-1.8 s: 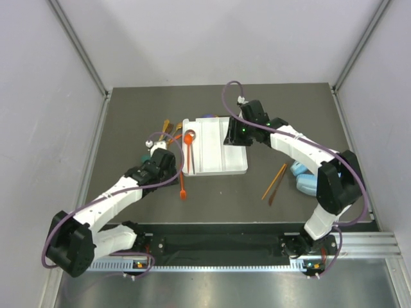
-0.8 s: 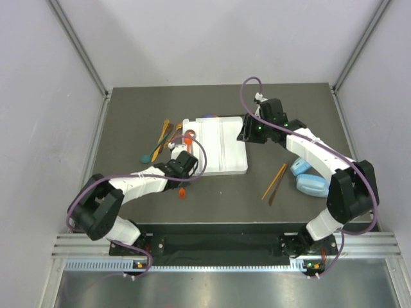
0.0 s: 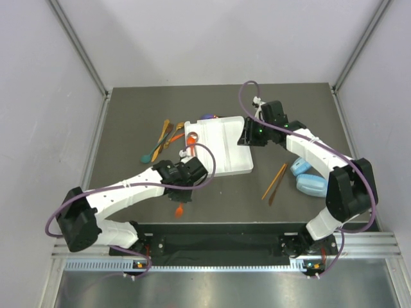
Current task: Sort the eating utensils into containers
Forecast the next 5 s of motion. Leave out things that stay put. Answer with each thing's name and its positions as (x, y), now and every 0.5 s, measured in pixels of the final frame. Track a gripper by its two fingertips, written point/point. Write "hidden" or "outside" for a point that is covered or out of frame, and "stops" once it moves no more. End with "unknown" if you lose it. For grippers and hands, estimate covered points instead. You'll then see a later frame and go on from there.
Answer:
orange plastic fork: (185, 199) (209, 200) (226, 196) (223, 194) (221, 194) (221, 194) (221, 194) (221, 194) (223, 196) (222, 195) (216, 168)
robot's left gripper: (183, 200)/(183, 200) (207, 201)/(207, 201) (225, 200)/(225, 200) (212, 189)/(218, 198) (196, 150)/(209, 160) (172, 136)/(187, 143) (168, 137)/(184, 144) (166, 140)/(181, 147) (166, 140)/(181, 147) (163, 140)/(179, 147) (152, 132)/(170, 136)
robot's right gripper: (239, 143)/(246, 143) (246, 142)/(253, 143) (254, 146)/(261, 146) (256, 153)/(264, 152) (238, 170)/(247, 166) (224, 201)/(234, 187) (222, 201)/(228, 185) (218, 200)/(222, 183) (215, 199)/(218, 188) (215, 196)/(215, 196) (203, 166)/(203, 166)

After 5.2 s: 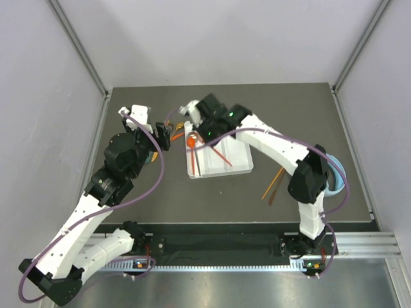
orange plastic fork: (214, 150) (228, 120) (232, 142) (231, 151) stops
teal spoon: (156, 148) (156, 148) (156, 148) (156, 148) (156, 148) (156, 148) (156, 148) (156, 147) (157, 145) (168, 143) (195, 149)
dark brown fork: (165, 138) (165, 138) (165, 138) (165, 138) (165, 138) (165, 138) (165, 138) (164, 138) (160, 137) stops
robot's left gripper: (151, 124)/(170, 127) (137, 136)/(156, 137) (136, 138)/(155, 138) (136, 139)/(155, 139) (140, 141)/(158, 141) (146, 134)/(161, 133) (144, 146)/(156, 145) (146, 149)/(158, 148) (152, 148)/(152, 148) (153, 145)/(153, 145) (201, 154)/(201, 154)
robot's right gripper: (208, 143)/(208, 143) (226, 112)/(226, 112) (230, 135)/(230, 135) (228, 146)/(230, 145) (226, 142)/(236, 140) (233, 128)/(243, 126) (238, 142)/(248, 140) (240, 141)/(249, 140) (242, 143)/(251, 141) (240, 144)/(250, 142) (244, 144)/(253, 143)

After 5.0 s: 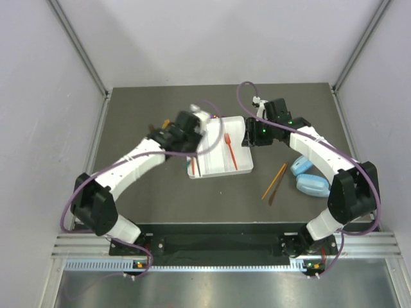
teal spoon: (194, 147) (220, 190) (219, 201) (219, 201) (219, 201) (219, 201) (219, 201) (221, 204) (213, 168) (202, 150) (196, 147)
robot's left gripper: (194, 150)/(194, 150) (221, 190)/(221, 190) (222, 198)/(222, 199) (205, 156)/(214, 165) (162, 131)/(174, 134) (138, 128)/(150, 129) (132, 129)/(144, 130) (126, 130)/(140, 130) (106, 134)/(123, 129) (110, 136)/(126, 131) (115, 136)/(132, 132)
robot's right gripper: (243, 144)/(253, 143) (257, 140)/(266, 140) (261, 138)/(271, 139) (254, 146)/(264, 145) (224, 198)/(234, 187) (222, 210)/(228, 193) (217, 206)/(221, 189) (215, 201)/(215, 201) (209, 173)/(209, 173) (197, 123)/(197, 123) (196, 144)/(196, 144)

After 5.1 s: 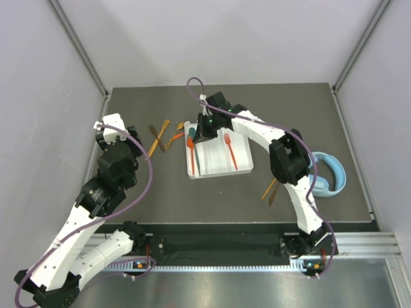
robot's left gripper: (117, 137)/(133, 133) (125, 136)/(141, 132) (138, 131)/(152, 128) (146, 133)/(151, 131) (153, 133)/(158, 131) (152, 135)/(156, 134) (156, 134)/(156, 134) (157, 128)/(157, 128) (157, 143)/(164, 141) (158, 146)/(164, 144) (160, 142)/(160, 142)
robot's right gripper: (194, 143)/(194, 143) (196, 150)/(197, 150) (195, 139)/(200, 139) (221, 133)/(226, 133) (229, 150)/(234, 150) (234, 148)/(239, 148) (236, 148)/(241, 148) (237, 148)/(242, 148) (238, 149)/(243, 150) (241, 150)/(246, 150) (242, 149)/(247, 149)

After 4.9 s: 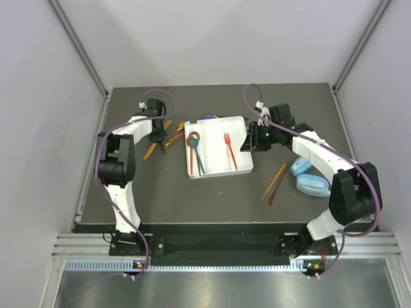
dark brown fork: (160, 139) (160, 143) (184, 117) (226, 140) (235, 137) (235, 141) (235, 145) stops
robot's left gripper: (160, 142)/(160, 142) (161, 145)/(161, 145) (187, 121)/(187, 121) (225, 143)/(225, 143) (236, 139)/(236, 139) (238, 149)/(238, 149) (234, 150)/(238, 149) (216, 114)/(221, 113) (158, 129)/(166, 128) (153, 140)/(162, 139) (155, 137)/(163, 136)
robot's right gripper: (242, 149)/(247, 150) (242, 149)/(247, 149) (245, 148)/(250, 148) (280, 124)/(286, 126) (281, 127)/(287, 129) (279, 131)/(285, 132) (278, 131)/(284, 133) (276, 132)/(282, 133) (273, 135)/(278, 136) stops

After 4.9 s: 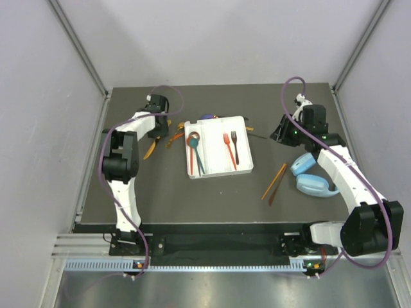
golden yellow knife: (157, 140) (142, 144) (140, 147) stops
ornate gold spoon: (175, 135) (184, 123) (184, 123) (184, 123) (184, 123) (183, 123) (181, 128) (176, 139) (177, 135) (198, 145) (202, 153)
robot's left gripper: (155, 137)/(163, 136) (166, 141)/(166, 141) (159, 145)/(163, 144) (166, 121)/(171, 120) (177, 127)/(182, 127) (181, 122)/(185, 123) (181, 121)/(181, 121) (176, 146)/(176, 146) (178, 132)/(178, 132) (208, 143)/(208, 143) (201, 148)/(201, 148)
robot's right gripper: (271, 136)/(277, 138) (270, 138)/(276, 139) (268, 139)/(273, 140) (267, 138)/(272, 140) (267, 139)/(272, 140) (266, 140)/(272, 141) (265, 141)/(270, 142) (263, 142)/(268, 144) stops

